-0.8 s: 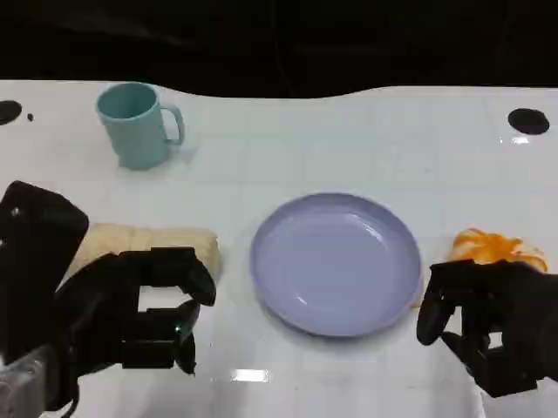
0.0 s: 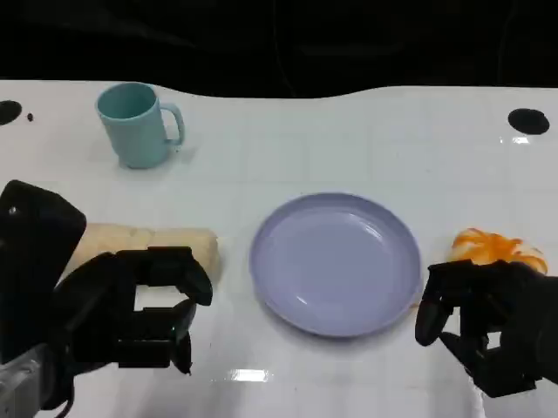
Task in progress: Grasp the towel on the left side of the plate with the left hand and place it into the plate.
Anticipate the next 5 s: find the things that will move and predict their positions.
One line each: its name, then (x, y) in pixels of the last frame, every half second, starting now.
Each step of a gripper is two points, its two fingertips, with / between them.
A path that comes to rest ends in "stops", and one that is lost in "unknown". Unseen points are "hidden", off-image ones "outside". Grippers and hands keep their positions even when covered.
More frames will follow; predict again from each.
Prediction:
rolled beige towel: (139, 253) (139, 253) (139, 253) (139, 253) (139, 253) (139, 252) (140, 243) (169, 223) (240, 197) (304, 238) (330, 259)
left gripper: (192, 302)/(208, 303) (197, 290)/(211, 260) (203, 278)/(214, 217) (175, 271)/(201, 184) (147, 276)/(180, 199) (141, 278)/(170, 224) (143, 268)/(171, 224) (176, 249)/(203, 202) (248, 228)/(273, 177) (307, 264)/(335, 219) (324, 287)/(367, 219)
right gripper: (439, 334)/(423, 343) (437, 335)/(421, 344) (435, 336)/(418, 345) (433, 336)/(417, 346) (430, 337)/(413, 347) (428, 338)/(411, 348) (428, 338)/(411, 348) (427, 339)/(410, 349) (425, 341)/(408, 350) (420, 343)/(403, 354) (421, 347)/(404, 357)

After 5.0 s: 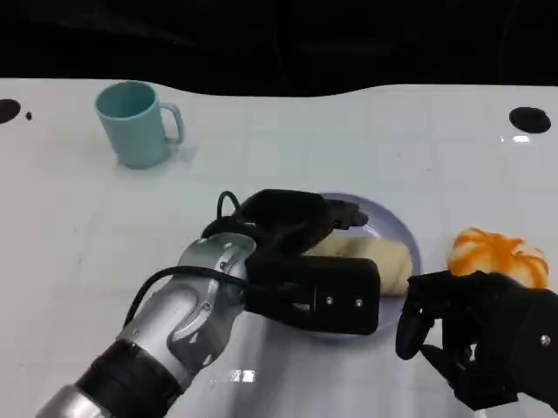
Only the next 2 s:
left gripper: (324, 287)/(367, 219) (321, 266)/(368, 195) (287, 250)/(315, 207) (231, 286)/(253, 272) (186, 314)/(203, 324)
right gripper: (421, 347)/(404, 357) (425, 345)/(407, 355) (422, 348)/(405, 360) (427, 348)/(410, 359) (432, 348)/(415, 359)

